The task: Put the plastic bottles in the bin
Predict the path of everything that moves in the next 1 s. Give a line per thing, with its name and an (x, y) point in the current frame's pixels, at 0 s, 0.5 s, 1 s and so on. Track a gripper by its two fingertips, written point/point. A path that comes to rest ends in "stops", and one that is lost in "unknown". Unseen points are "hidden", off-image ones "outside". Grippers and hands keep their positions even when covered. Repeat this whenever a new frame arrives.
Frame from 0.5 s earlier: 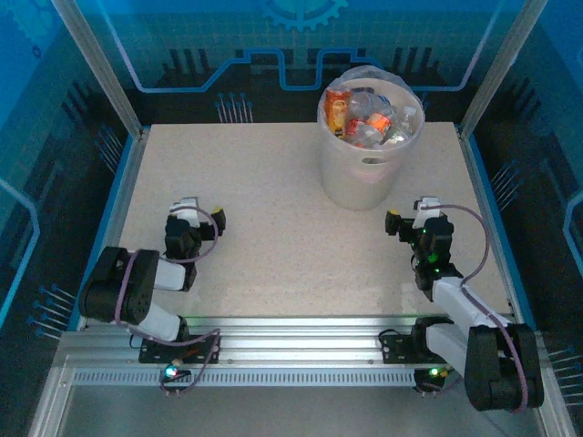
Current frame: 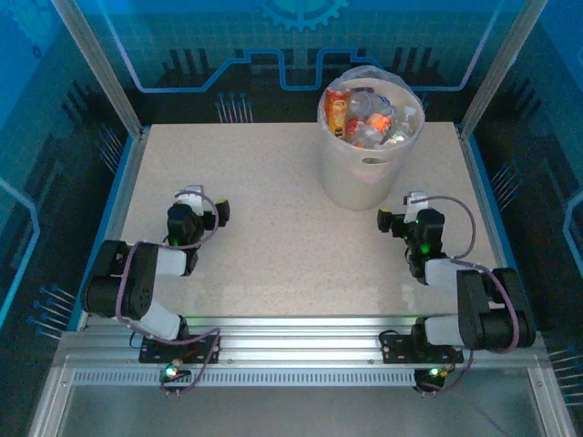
robot's right gripper: (385, 209)/(416, 208) (375, 207)/(405, 202) (375, 207)/(405, 202)

